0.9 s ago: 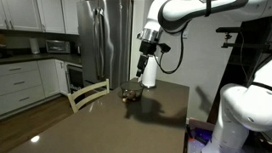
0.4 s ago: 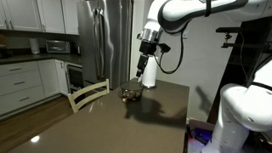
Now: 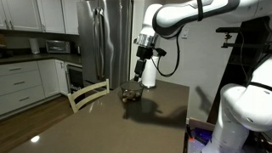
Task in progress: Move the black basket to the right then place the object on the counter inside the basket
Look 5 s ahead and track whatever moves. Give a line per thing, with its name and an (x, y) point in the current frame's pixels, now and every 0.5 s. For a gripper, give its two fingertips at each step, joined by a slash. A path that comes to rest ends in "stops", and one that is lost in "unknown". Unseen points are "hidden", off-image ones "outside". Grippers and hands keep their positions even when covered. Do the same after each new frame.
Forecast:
gripper: (140, 77)/(136, 81) (131, 88)/(126, 93) (127, 96)/(121, 104) (127, 97)/(121, 105) (128, 93)/(121, 101) (129, 90)/(122, 97) (130, 89)/(122, 96) (126, 91)/(119, 98) (127, 96)/(119, 103) (130, 97)/(122, 105) (128, 95)/(121, 103)

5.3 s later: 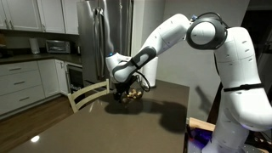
small tan cork: (125, 100) (125, 100) (125, 100) (125, 100) (124, 100) (121, 98) (119, 90) (122, 82) (128, 80) (132, 79) (132, 84)
gripper: (128, 95)/(121, 102) (128, 95)/(121, 102) (127, 96)/(120, 103) (126, 99)/(122, 103) (126, 99)/(124, 101) (123, 98)/(121, 100) (120, 90)/(118, 92) (124, 79)/(121, 80) (131, 79)/(128, 80) (134, 78)/(132, 79) (136, 78)/(130, 79)

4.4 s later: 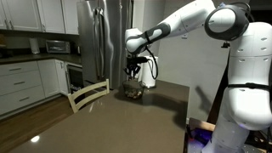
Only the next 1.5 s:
small tan cork: (132, 78) (132, 83) (132, 88) (133, 92)

